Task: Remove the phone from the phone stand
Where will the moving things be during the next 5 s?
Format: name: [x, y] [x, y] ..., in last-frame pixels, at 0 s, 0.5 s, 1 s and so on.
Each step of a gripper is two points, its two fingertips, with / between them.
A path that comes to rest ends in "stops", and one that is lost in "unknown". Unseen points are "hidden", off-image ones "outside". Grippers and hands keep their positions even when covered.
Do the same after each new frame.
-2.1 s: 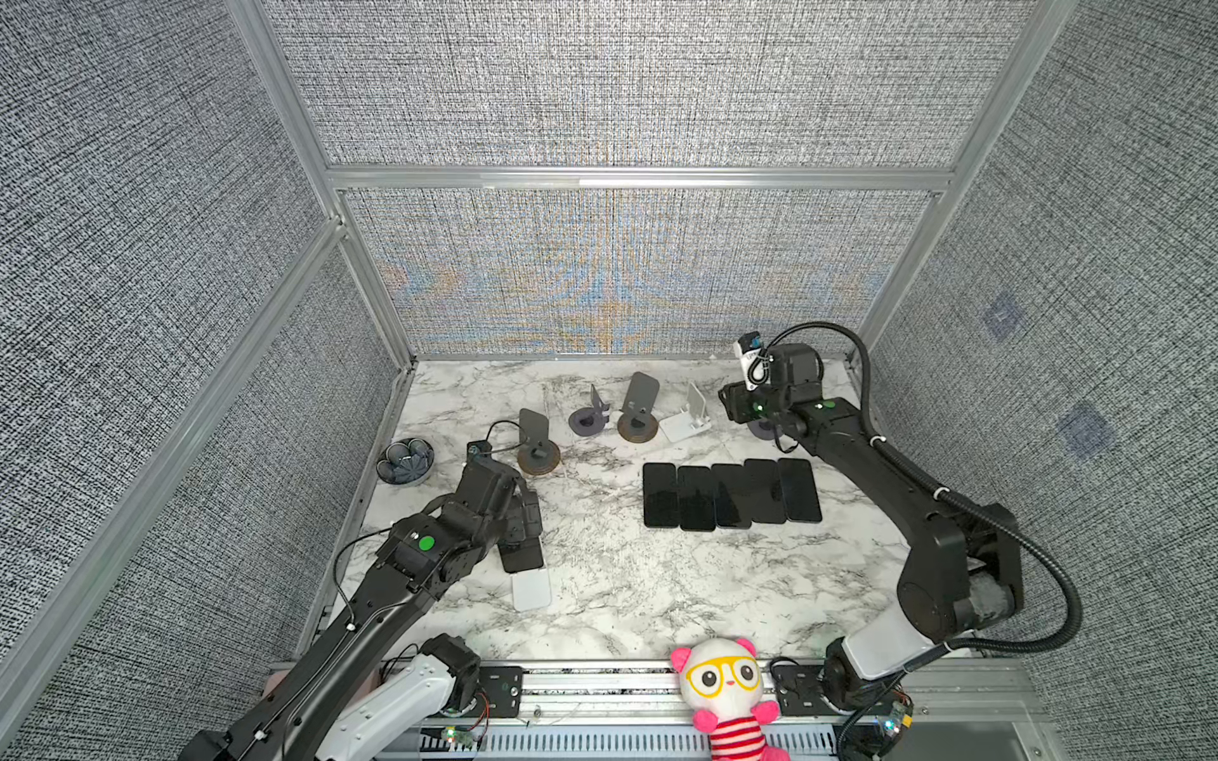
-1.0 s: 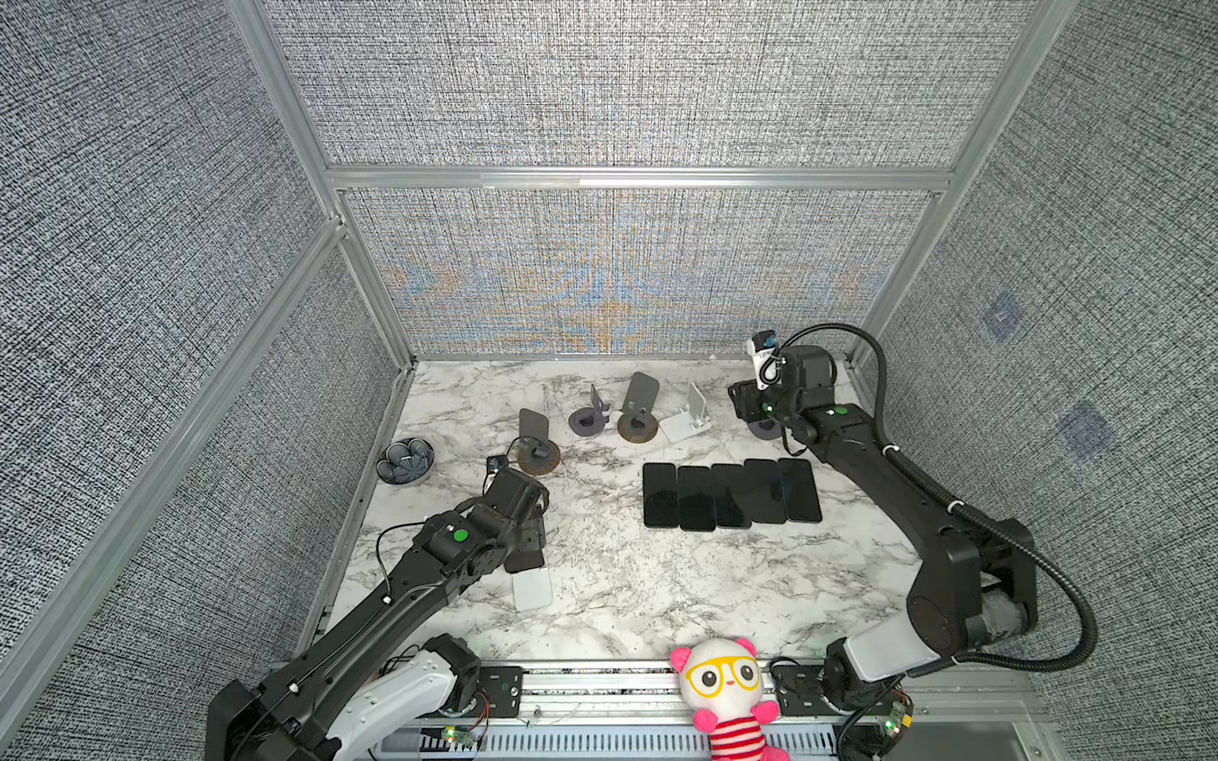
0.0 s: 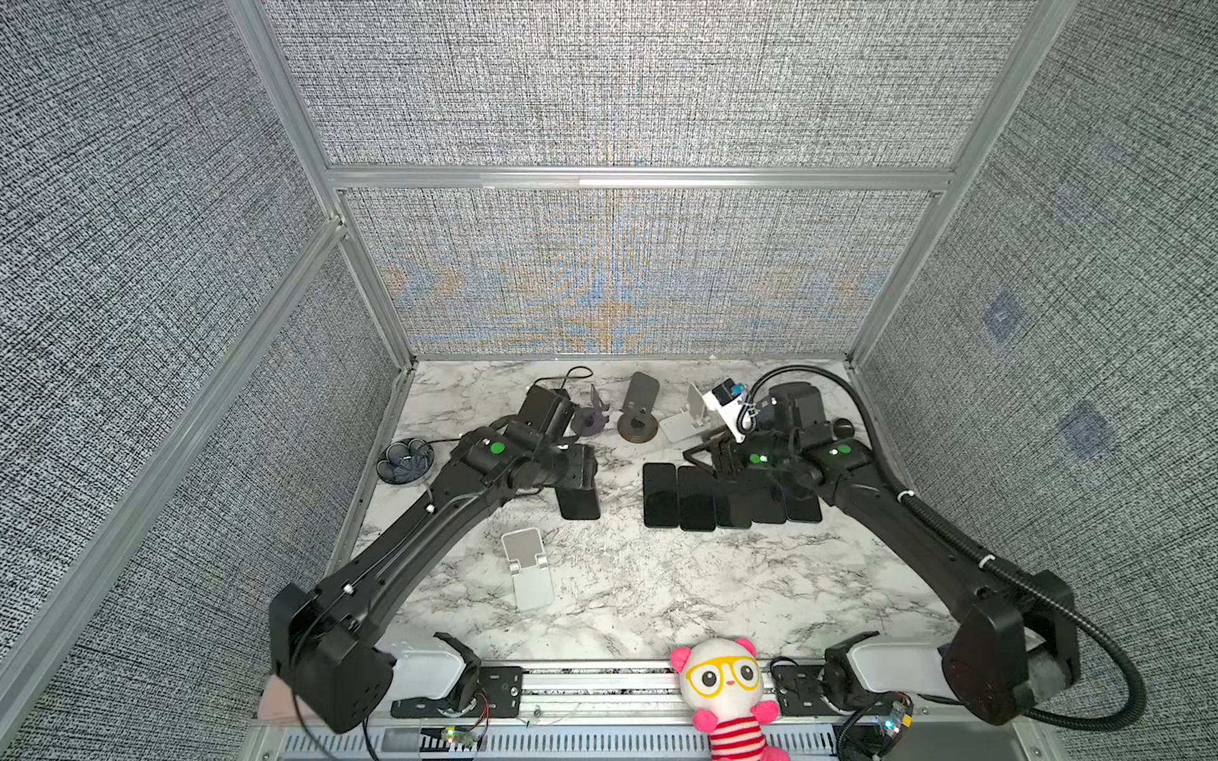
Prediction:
black smartphone: [577, 481] [622, 459] [628, 457] [682, 431] [685, 434] [666, 428] [662, 426] [664, 423] [645, 451] [628, 481] [628, 487]
robot's left gripper: [556, 466]/[594, 467] [606, 443]/[639, 444] [612, 438]/[647, 439] [622, 436]/[653, 438] [648, 444]/[668, 447] [656, 443]/[668, 443] [663, 439]/[664, 440] [662, 436]/[664, 436] [647, 448]/[650, 448] [624, 492]/[628, 492] [625, 497]/[628, 497]
robot's right gripper: [684, 454]/[700, 440] [631, 484]/[644, 469] [627, 467]/[628, 466] [688, 436]/[688, 436] [685, 444]/[685, 444] [667, 436]/[667, 436] [663, 436]/[662, 435] [680, 423]/[680, 420] [704, 418]/[709, 413] [737, 473]/[748, 469] [742, 477]/[753, 473]

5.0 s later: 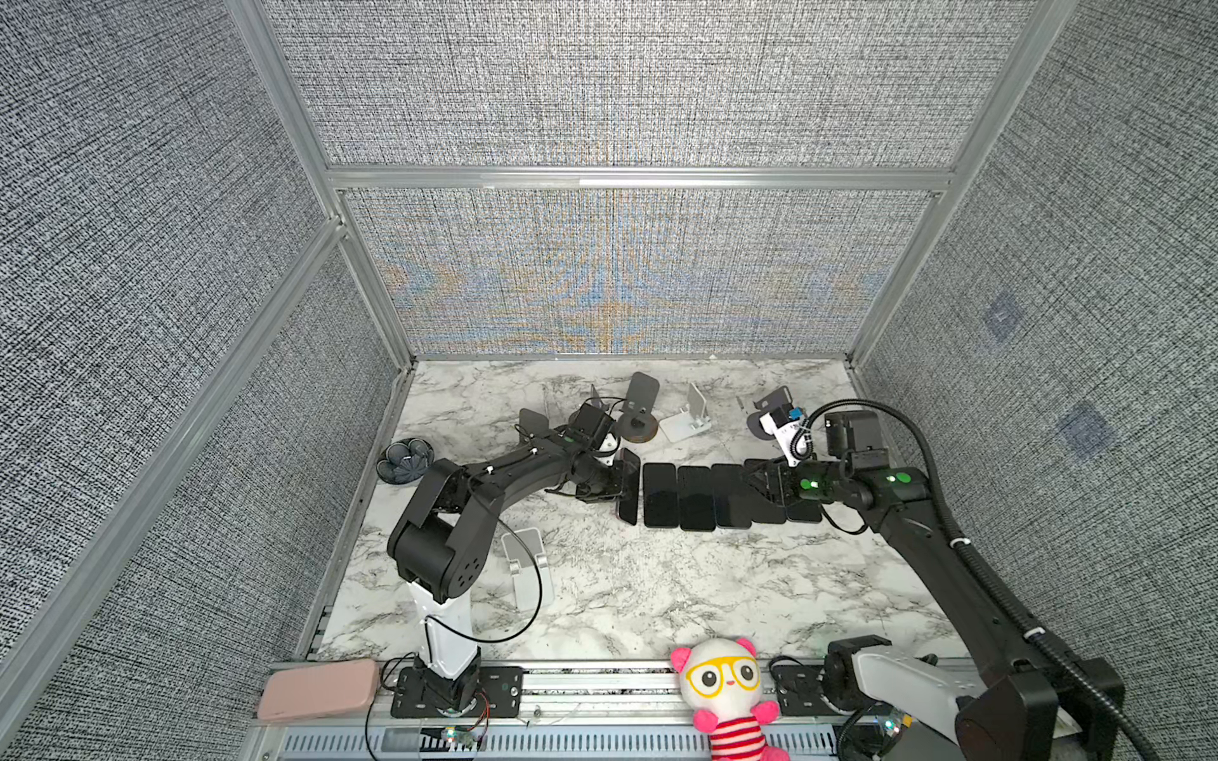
robot's left gripper: [626, 497]/[629, 496] [629, 498]/[632, 498] [620, 502]/[638, 498] [608, 501]/[643, 494] [601, 488]/[639, 485] [530, 435]/[580, 440] [422, 467]/[474, 455] [423, 468]/[470, 455] [436, 456]/[484, 449] [428, 461]/[477, 452] [438, 462]/[485, 456]
robot's right gripper: [742, 476]/[753, 473] [743, 477]/[754, 474] [742, 479]/[753, 476] [741, 481]/[752, 477] [745, 478]/[758, 475] [763, 475]/[812, 472] [769, 483]/[818, 483] [761, 471]/[808, 468] stops

